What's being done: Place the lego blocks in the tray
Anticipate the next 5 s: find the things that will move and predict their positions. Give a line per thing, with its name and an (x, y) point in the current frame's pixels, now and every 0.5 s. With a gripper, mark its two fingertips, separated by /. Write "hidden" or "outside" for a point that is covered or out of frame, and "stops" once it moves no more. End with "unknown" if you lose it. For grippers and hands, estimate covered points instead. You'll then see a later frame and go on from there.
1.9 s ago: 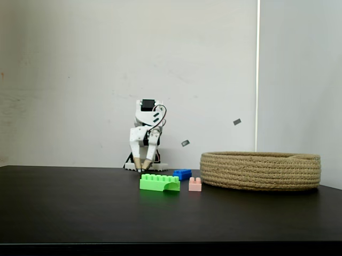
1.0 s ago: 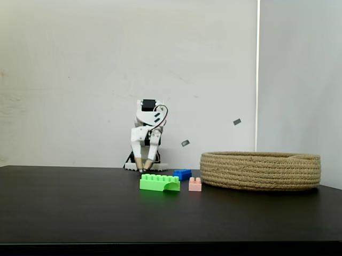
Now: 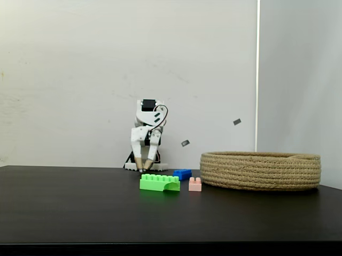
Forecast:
blue lego block: (182, 174) (182, 174) (182, 174) (182, 174) (182, 174) (182, 174) (182, 174) (181, 174) (172, 159) (190, 125) hidden
gripper: (143, 173)/(143, 173) (143, 173)/(143, 173) (143, 166)/(143, 166) (153, 159)/(169, 155) (161, 163)/(180, 161) (167, 168)/(188, 167) (169, 176)/(190, 176) (171, 184)/(189, 185) (171, 179)/(178, 179) (178, 121)/(185, 119) (227, 132)/(238, 130)

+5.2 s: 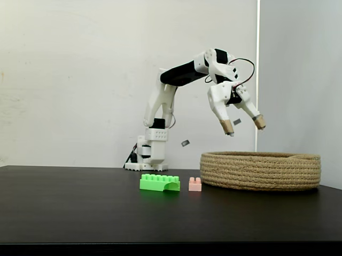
gripper: (232, 139)/(263, 132) (185, 134)/(217, 127) (151, 150)/(180, 145) (157, 158)/(186, 155) (141, 156)/(169, 157) (133, 160)/(159, 168) (139, 169)/(165, 179) (145, 176)/(171, 185) (145, 174)/(169, 182) (144, 182)/(169, 189) (144, 190)/(167, 196)

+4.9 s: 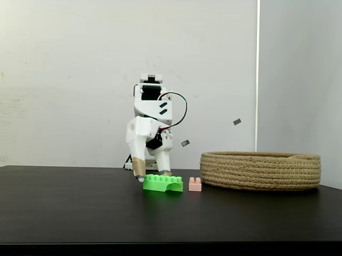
green lego block: (163, 183) (154, 183) (168, 173) (219, 131) hidden hidden hidden hidden hidden hidden hidden
gripper: (144, 189)/(168, 195) (144, 191)/(154, 193) (153, 177)/(162, 179) (200, 114)/(208, 114) (236, 129)/(242, 128) (220, 128)/(249, 122) (166, 146)/(197, 138) (172, 167)/(200, 160) (180, 182)/(209, 177) (184, 187)/(213, 182) (177, 196)/(204, 192)

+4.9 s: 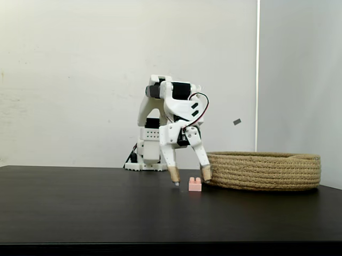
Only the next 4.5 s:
pink lego block: (195, 185) (193, 185) (188, 167) (205, 139) (234, 113) hidden hidden hidden hidden hidden
gripper: (178, 193)/(206, 189) (178, 198)/(200, 195) (179, 200)/(188, 199) (188, 135)/(197, 133) (235, 122)/(246, 120) (192, 123)/(221, 119) (144, 147)/(144, 147) (143, 171)/(143, 171) (141, 174)/(141, 174) (141, 174)/(142, 174)

